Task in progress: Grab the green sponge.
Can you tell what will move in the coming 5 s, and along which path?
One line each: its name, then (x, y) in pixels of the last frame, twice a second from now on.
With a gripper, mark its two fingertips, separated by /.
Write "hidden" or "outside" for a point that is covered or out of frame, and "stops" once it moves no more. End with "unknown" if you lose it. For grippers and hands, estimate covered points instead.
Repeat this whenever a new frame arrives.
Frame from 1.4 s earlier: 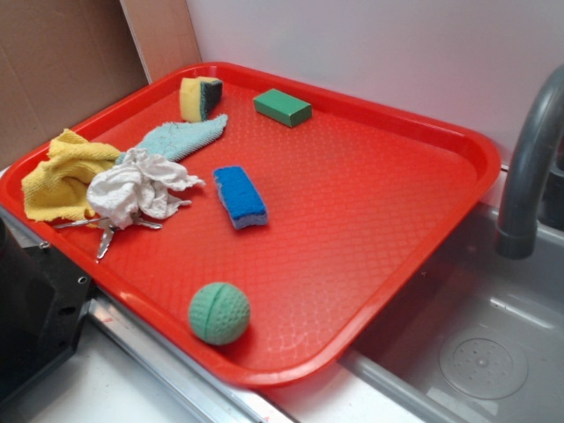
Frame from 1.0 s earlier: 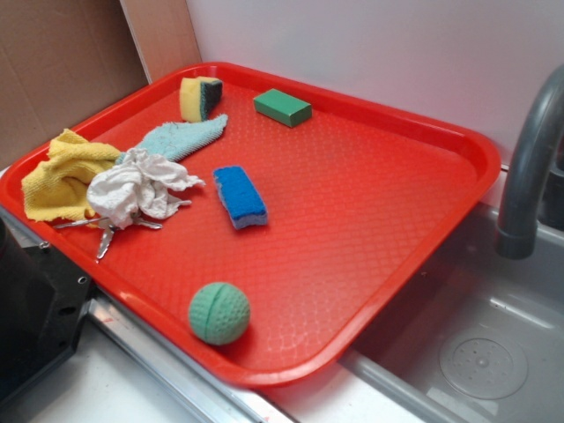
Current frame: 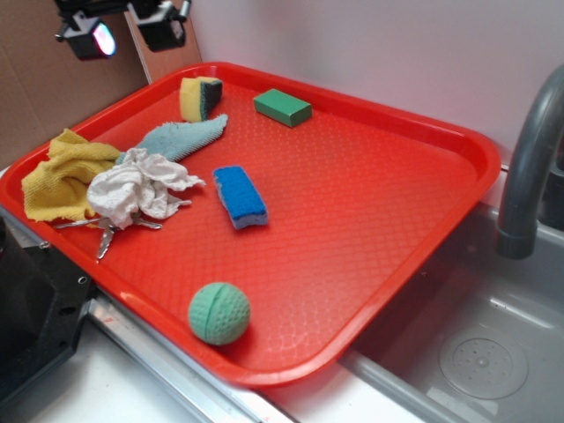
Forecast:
robot's right gripper: (113, 57)/(170, 49) (176, 82)/(221, 80) (189, 109)/(220, 116) (176, 94)/(193, 98) (123, 10)/(140, 10) (154, 23)/(183, 30) (170, 64)/(212, 80) (158, 109)/(207, 116) (154, 131)/(184, 136) (141, 55)/(156, 57) outside

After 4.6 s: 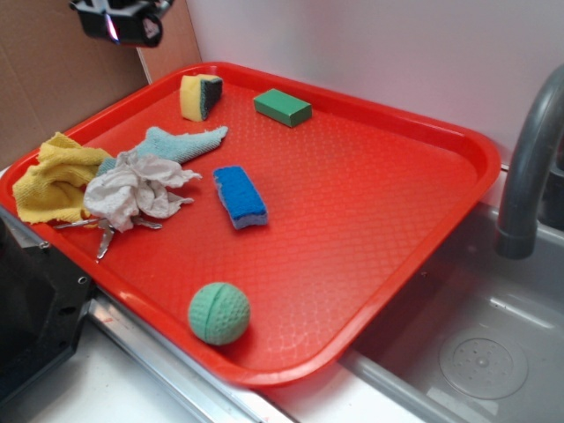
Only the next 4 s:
yellow and green sponge: (201, 97) (201, 97) (201, 97) (201, 97) (201, 97) (201, 96) (196, 102) (169, 52) hidden
robot's right gripper: (130, 38)/(145, 40) outside outside (128, 22)/(187, 23) (175, 65)/(229, 65) (195, 89)/(247, 91) (194, 100)/(229, 104) (176, 62)/(200, 63) outside

